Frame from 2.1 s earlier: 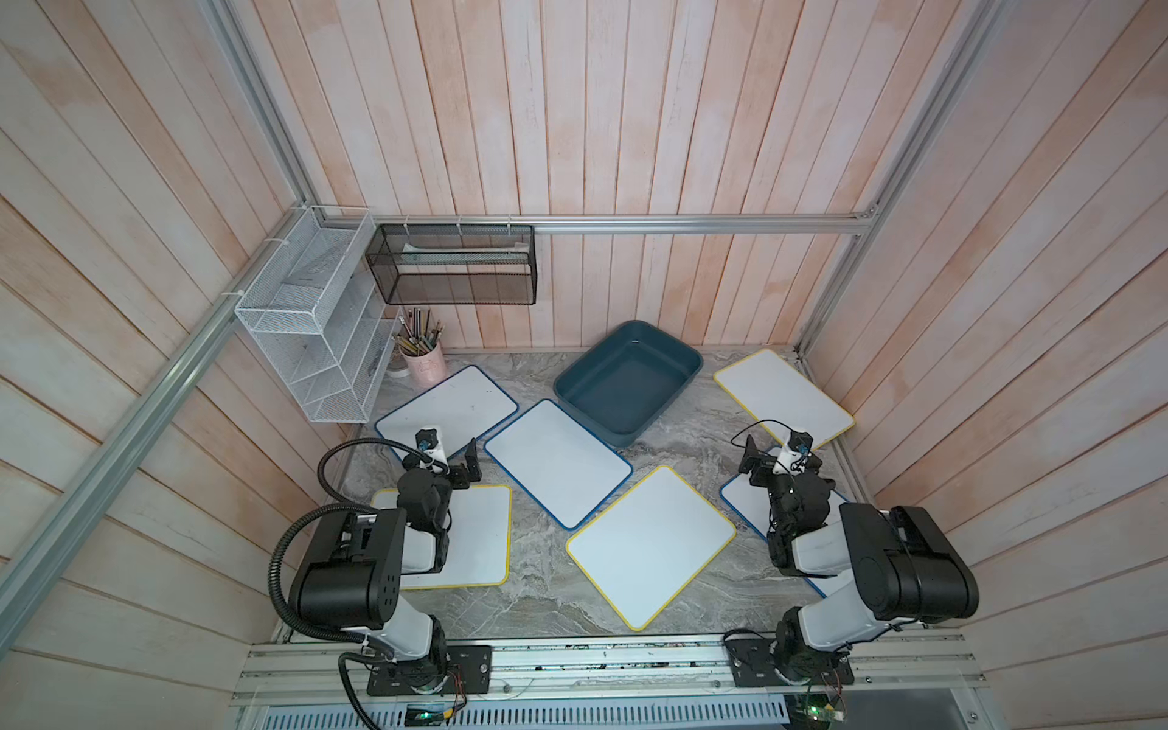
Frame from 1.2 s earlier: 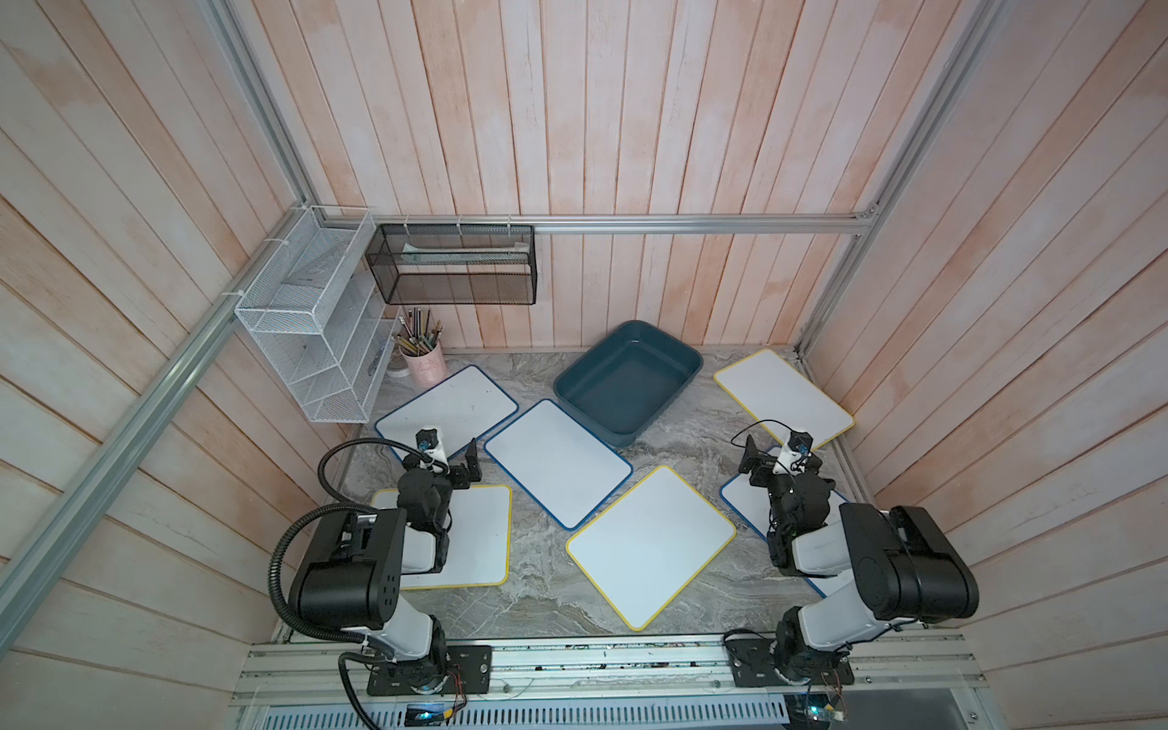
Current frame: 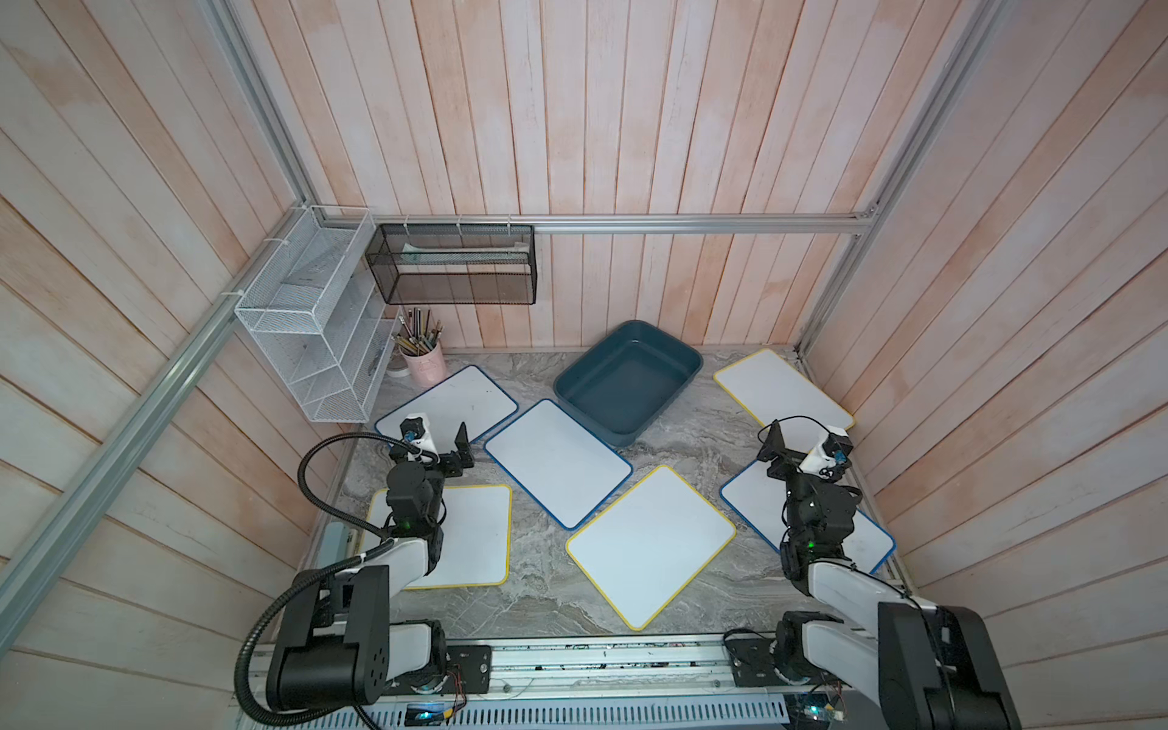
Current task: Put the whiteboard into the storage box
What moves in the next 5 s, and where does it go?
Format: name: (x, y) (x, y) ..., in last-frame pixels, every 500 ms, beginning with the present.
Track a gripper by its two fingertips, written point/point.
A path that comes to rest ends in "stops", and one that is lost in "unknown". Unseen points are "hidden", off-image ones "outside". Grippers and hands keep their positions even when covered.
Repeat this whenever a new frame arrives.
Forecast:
teal storage box: (628, 381) (628, 381) (628, 381) (628, 381) (628, 381) (630, 381) (631, 380) (625, 376) (615, 370) stops
robot's left gripper: (416, 430)/(462, 425) (441, 431)/(478, 419) (492, 470)/(523, 451) (516, 501)/(544, 476) (528, 506)/(555, 479) stops
robot's right gripper: (778, 422)/(825, 434) (742, 421)/(775, 433) (671, 439)/(699, 445) (617, 453)/(644, 451) (602, 466)/(629, 463) (602, 464)/(631, 459) (615, 462)/(648, 457) (604, 453)/(634, 450) (579, 426)/(607, 424) (595, 445)/(625, 440) (590, 460)/(617, 457)

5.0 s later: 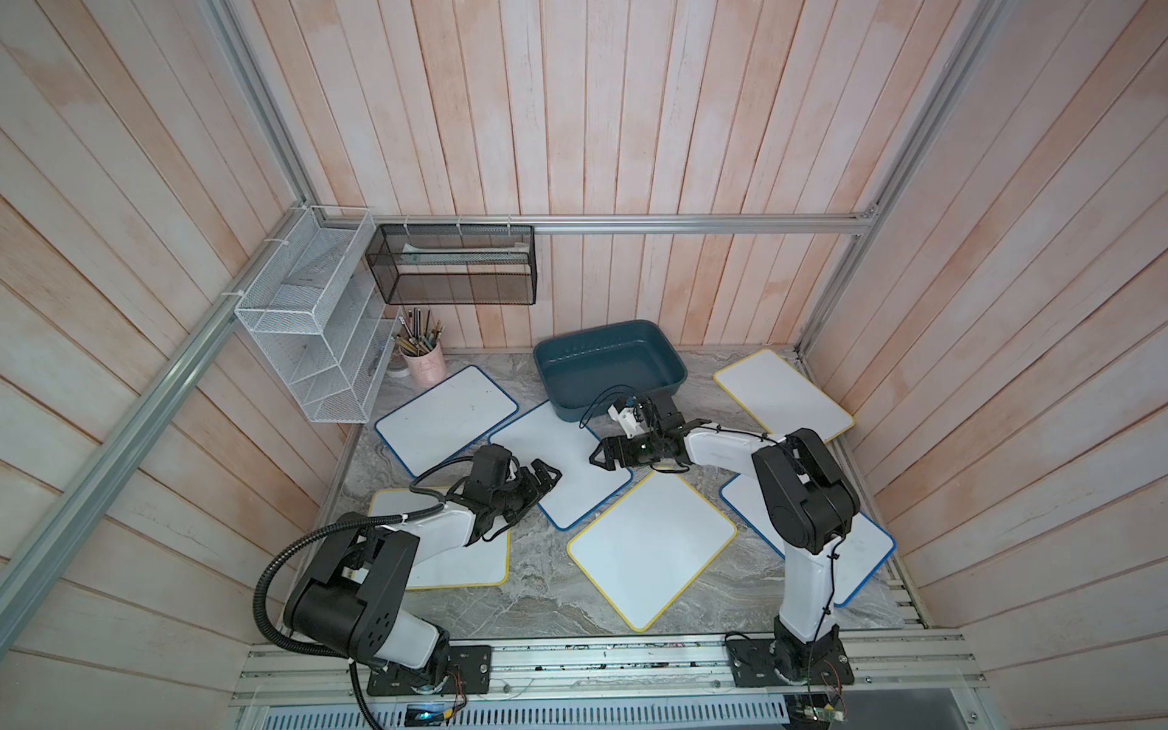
robot's left gripper: (534, 500)/(560, 474) (533, 501)/(559, 475) (529, 505)/(556, 480) (527, 508)/(554, 482) (527, 506)/(554, 480) (524, 506)/(551, 480) stops
robot's right gripper: (590, 460)/(617, 457) (563, 421)/(590, 417) (539, 393)/(564, 393) (553, 411)/(581, 409) (569, 436)/(596, 433) (569, 451)/(595, 449) (565, 457)/(589, 459) stops

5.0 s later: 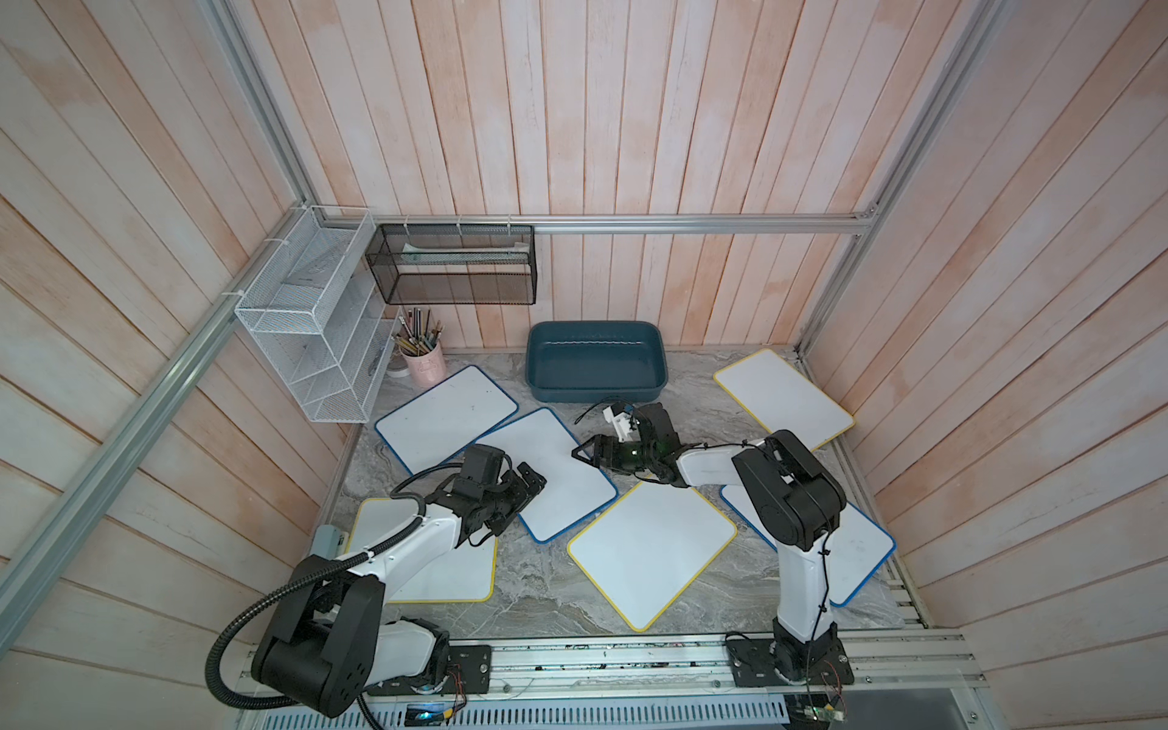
blue-framed whiteboard: (546, 474) (548, 464) (549, 454) (528, 456) (506, 458) (489, 460) (489, 460) (494, 461) (508, 461) (524, 458) (531, 453)
teal storage box: (597, 361) (595, 360) (595, 360) (610, 361) (625, 362) (637, 363) stops
robot's left gripper: (517, 510)/(546, 480) (518, 492)/(547, 462) (523, 478)/(551, 449) (526, 446)/(553, 419) (553, 439)/(576, 415) (513, 448)/(541, 424) (428, 470)/(461, 443) (424, 468)/(459, 446) (459, 483)/(491, 461) (478, 484)/(506, 463) (493, 480)/(513, 462)
robot's right gripper: (571, 455)/(592, 461) (573, 451)/(595, 457) (574, 445)/(595, 450) (575, 442)/(596, 448) (551, 477)/(567, 483) (552, 480)/(567, 486) (552, 482)/(567, 487) (550, 482)/(566, 487) (553, 480)/(568, 485) (556, 474)/(572, 480) (562, 461)/(579, 467)

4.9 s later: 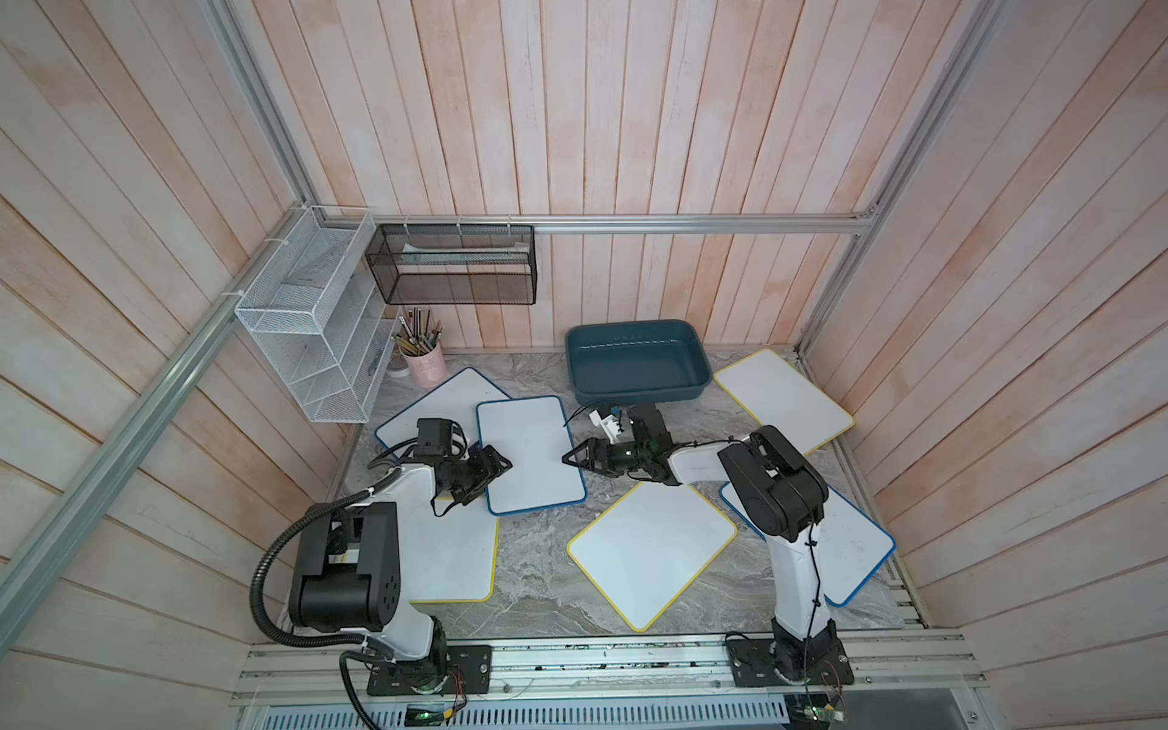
blue-framed whiteboard: (531, 454) (527, 443) (527, 434) (516, 416) (539, 397) (576, 406) (600, 412) (613, 416) (636, 405) (658, 376) (667, 358)
robot's left gripper: (491, 485)/(512, 465) (516, 464)/(520, 460) (518, 454)/(519, 454) (512, 436)/(512, 435) (530, 425)/(531, 425) (564, 431)/(564, 431) (577, 439)/(577, 439) (576, 433)/(580, 427) (537, 425)/(547, 415) (532, 438)/(543, 428) (529, 442)/(541, 432)
robot's right gripper: (562, 462)/(579, 467) (557, 466)/(573, 470) (555, 470)/(571, 474) (564, 467)/(580, 473) (608, 419)/(619, 426) (634, 409)/(639, 414) (645, 408)/(646, 410) (651, 411)/(651, 412) (683, 404)/(683, 405) (701, 381)/(700, 382) (693, 377)/(692, 379)

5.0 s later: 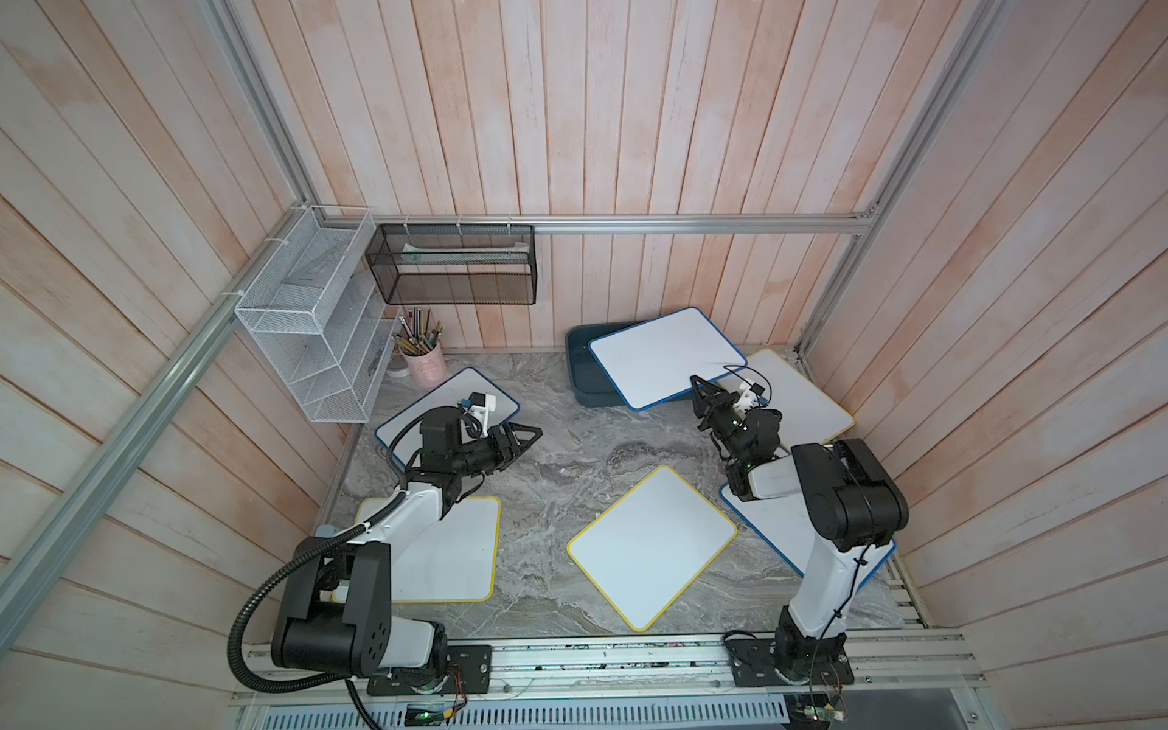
blue-framed whiteboard: (668, 358) (657, 356) (646, 358) (641, 367) stops
robot's left gripper: (529, 442)/(541, 432) (529, 443)/(540, 433) (528, 449)/(540, 439) (524, 447)/(537, 438) (523, 450)/(536, 441) (530, 452)/(543, 443) (558, 468)/(573, 462) (581, 481)/(598, 481) (584, 479)/(601, 482) (591, 476)/(607, 479) (597, 472)/(613, 475)
robot's right gripper: (694, 377)/(693, 378) (677, 375)/(677, 376) (660, 373)/(660, 374) (652, 371)/(652, 377) (647, 361)/(647, 377) (647, 359)/(648, 375) (638, 379)/(645, 392) (621, 432)/(635, 441) (627, 490)/(643, 497) (647, 538)/(666, 549) (670, 555)/(690, 569)

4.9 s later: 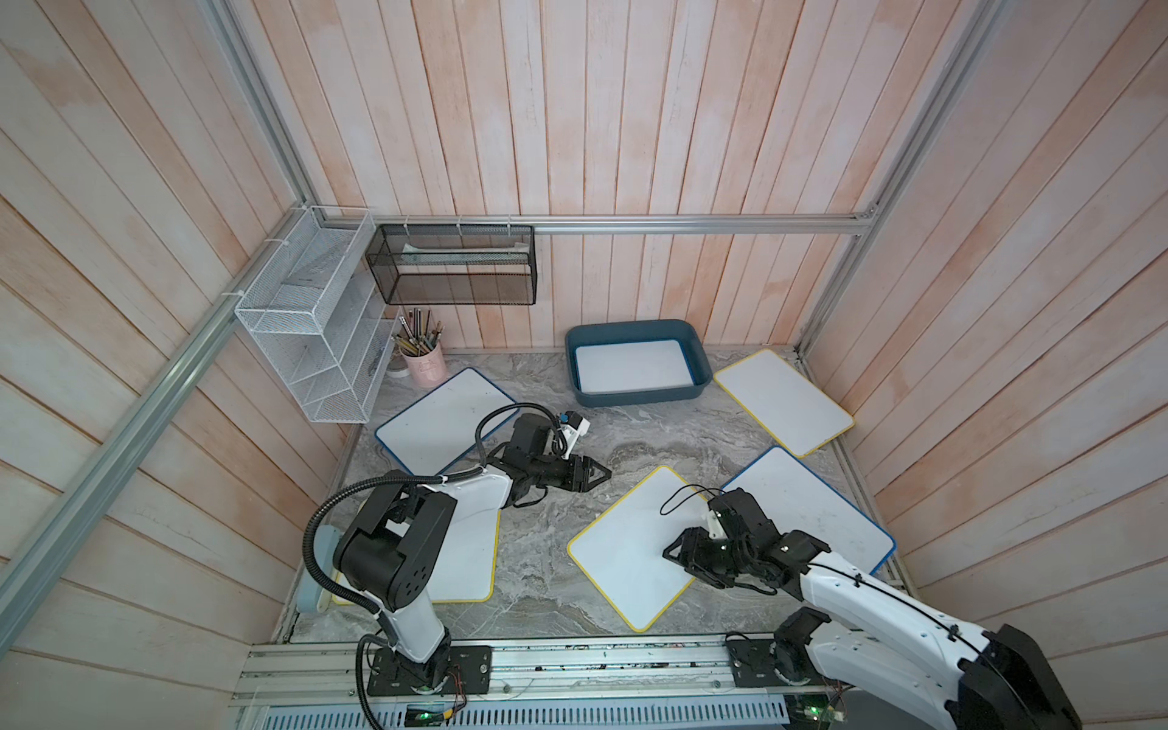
yellow-framed whiteboard: (650, 546) (650, 546) (638, 531) (628, 510) (628, 505) (631, 507) (630, 499) (629, 491) stops
robot's left gripper: (595, 471)/(611, 474) (597, 480)/(613, 482) (588, 494)/(606, 496) (580, 492)/(598, 493) (577, 499)/(596, 500) stops
robot's right gripper: (666, 553)/(686, 566) (680, 569)/(699, 585) (671, 545)/(689, 559) (661, 486)/(677, 497) (658, 486)/(675, 494) (661, 492)/(680, 499) (658, 482)/(675, 491) (658, 467)/(673, 476) (657, 449)/(667, 457) (665, 457)/(671, 469) (664, 442)/(665, 453)

